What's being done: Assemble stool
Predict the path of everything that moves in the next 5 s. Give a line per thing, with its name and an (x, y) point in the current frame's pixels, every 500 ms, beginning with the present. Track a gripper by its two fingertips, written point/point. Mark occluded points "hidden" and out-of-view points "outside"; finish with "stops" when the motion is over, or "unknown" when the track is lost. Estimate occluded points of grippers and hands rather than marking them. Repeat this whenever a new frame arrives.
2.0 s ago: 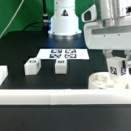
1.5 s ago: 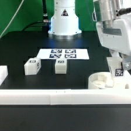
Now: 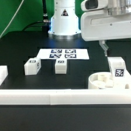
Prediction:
gripper: (112, 55)/outside (112, 57)/outside (112, 56)/outside (118, 58)/(129, 51) (121, 60)/(123, 53) outside/(121, 54) outside/(115, 57) (126, 67)/(116, 62) (123, 66)/(117, 62) (120, 66)/(121, 62) (117, 65)/(123, 62)

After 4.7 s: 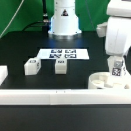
white round stool seat: (107, 84) (107, 83) (107, 83) (107, 83) (107, 83) (107, 83) (107, 82) (105, 80) stops
white tagged stool leg: (117, 70) (119, 69) (121, 69) (121, 69) (122, 69) (123, 69) (123, 69) (122, 69) stops
gripper: (119, 66)/(122, 62) (116, 64)/(126, 62) (116, 63)/(129, 63) (117, 62)/(129, 63) (118, 61)/(129, 63) (121, 61)/(126, 64) (124, 61)/(124, 65) (125, 61)/(122, 65) (120, 51)/(118, 56) (116, 44)/(115, 49) (114, 46)/(116, 50)

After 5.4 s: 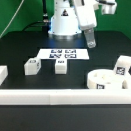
gripper: (91, 43)/(92, 46) (88, 44)/(91, 47) (82, 47)/(102, 48) (75, 49)/(99, 48) (69, 53)/(93, 51) (49, 60)/(72, 59) (54, 60)/(77, 57) (49, 59)/(71, 59) (52, 59)/(73, 59) (52, 60)/(72, 60) (50, 64)/(70, 64)

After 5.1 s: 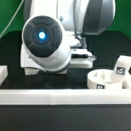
white tagged stool leg: (61, 65) (61, 65) (61, 65) (65, 55) (68, 55) (71, 55) (73, 54) (76, 54) (83, 53) (94, 53) (97, 54)
gripper: (50, 66)/(70, 66) (50, 68)/(70, 68) (55, 68)/(65, 68) (60, 56)/(71, 56) (60, 57)/(72, 56) (63, 56)/(75, 56) (68, 51)/(80, 51) (69, 49)/(82, 49) (73, 46)/(87, 46) (86, 47)/(99, 46) (95, 48)/(108, 48)

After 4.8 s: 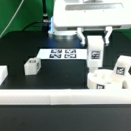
white tagged stool leg: (95, 53) (99, 56) (100, 61) (100, 64) (101, 64) (97, 64) stops
gripper: (93, 46)/(106, 45) (94, 49)/(108, 48) (94, 54)/(107, 54) (94, 58)/(107, 57) (95, 58)/(107, 57) (90, 54)/(114, 53) (89, 43)/(115, 42) (87, 48)/(113, 46) (86, 49)/(111, 46) (85, 53)/(110, 50) (86, 58)/(110, 56)

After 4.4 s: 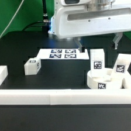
white round stool seat: (105, 79) (105, 79) (105, 79) (105, 79) (105, 79) (104, 78) (104, 78) (106, 81) (106, 81) stops
white tagged stool leg: (121, 67) (121, 67) (121, 67) (121, 67) (120, 65) (117, 63) (115, 62) (103, 62) (100, 63) (98, 63) (97, 64)
white tagged stool leg: (97, 64) (97, 64) (97, 64) (98, 64) (102, 65) (107, 65) (112, 66) (119, 68) (121, 68) stops
gripper: (85, 51)/(111, 49) (86, 58)/(111, 55) (91, 58)/(104, 57) (91, 58)/(105, 57) (94, 57)/(106, 59) (103, 56)/(111, 60) (106, 56)/(111, 61) (118, 56)/(115, 61) (124, 56)/(119, 61) (127, 43)/(123, 50) (122, 46)/(129, 52)

